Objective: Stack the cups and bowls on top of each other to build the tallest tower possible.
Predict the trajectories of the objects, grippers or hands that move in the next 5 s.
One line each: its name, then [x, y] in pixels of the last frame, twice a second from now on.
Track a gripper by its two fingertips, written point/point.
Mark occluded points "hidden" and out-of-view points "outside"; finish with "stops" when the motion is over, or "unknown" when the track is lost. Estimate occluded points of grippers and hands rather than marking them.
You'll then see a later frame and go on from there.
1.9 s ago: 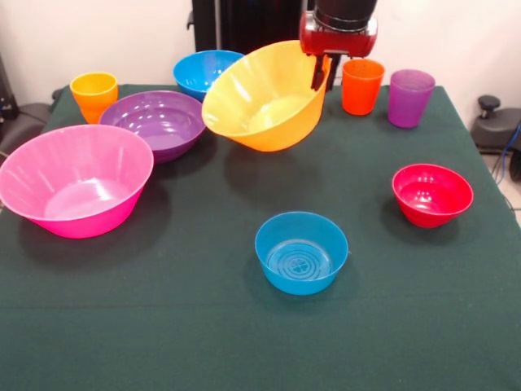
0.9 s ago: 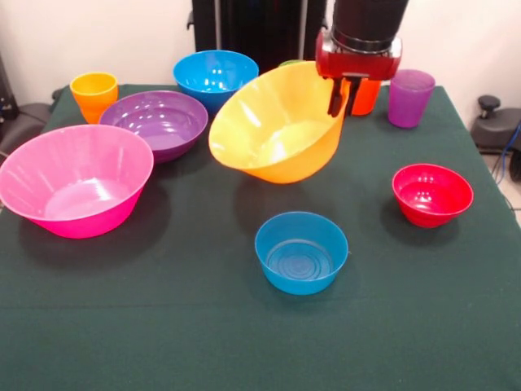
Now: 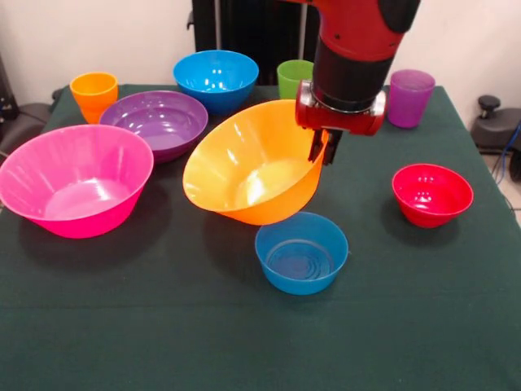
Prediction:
large orange bowl: [256, 162] [261, 164] [282, 161] [287, 164] [291, 173] [293, 184] [283, 188] [271, 196] [263, 208] stops
gripper: [324, 165]/[321, 164] [330, 170]/[327, 170] [351, 174]/[348, 173] [356, 177]/[353, 177] [362, 185]/[359, 185] [369, 187]/[365, 186] [365, 194]/[362, 193] [345, 196]/[342, 195] [337, 226]/[333, 225] [331, 240]/[328, 239] [335, 237]/[331, 236]

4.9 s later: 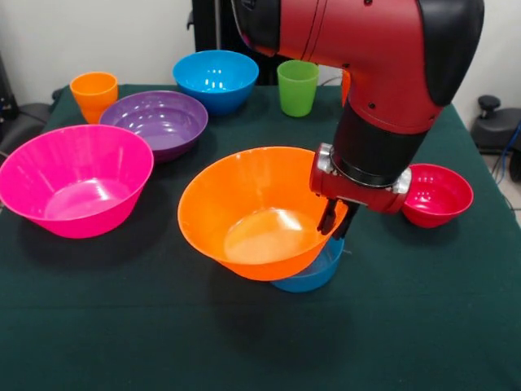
large orange bowl: [262, 213] [275, 207] [307, 196] [319, 192] [315, 192] [304, 192] [292, 192] stops
gripper: [334, 238]/[330, 237] [345, 224]/[341, 223] [378, 212]/[375, 211] [385, 209]/[382, 208] [382, 211]/[379, 210] [372, 211]/[369, 210] [357, 212]/[353, 211] [353, 209]/[350, 208] [354, 209]/[351, 208] stops

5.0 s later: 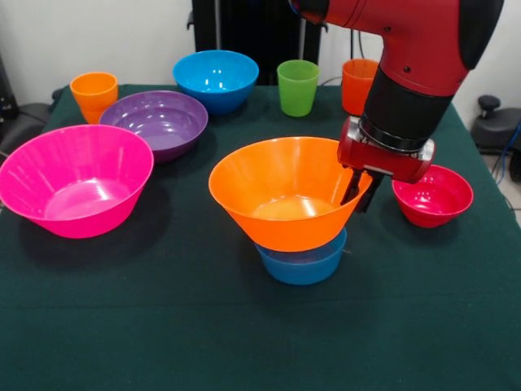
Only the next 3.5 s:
large orange bowl: [290, 193] [294, 193] [299, 193] [302, 194] [288, 195] [252, 202] stops
translucent blue flat-bottomed bowl: [300, 244] [299, 246] [298, 248] [296, 248] [293, 250] [291, 254] [292, 258] [296, 257]
gripper: [357, 212]/[353, 211] [359, 213]/[356, 212] [365, 214]/[362, 213] [369, 218]/[366, 217] [359, 222]/[356, 221] [318, 235]/[315, 234] [311, 243]/[308, 242] [317, 241]/[314, 240]

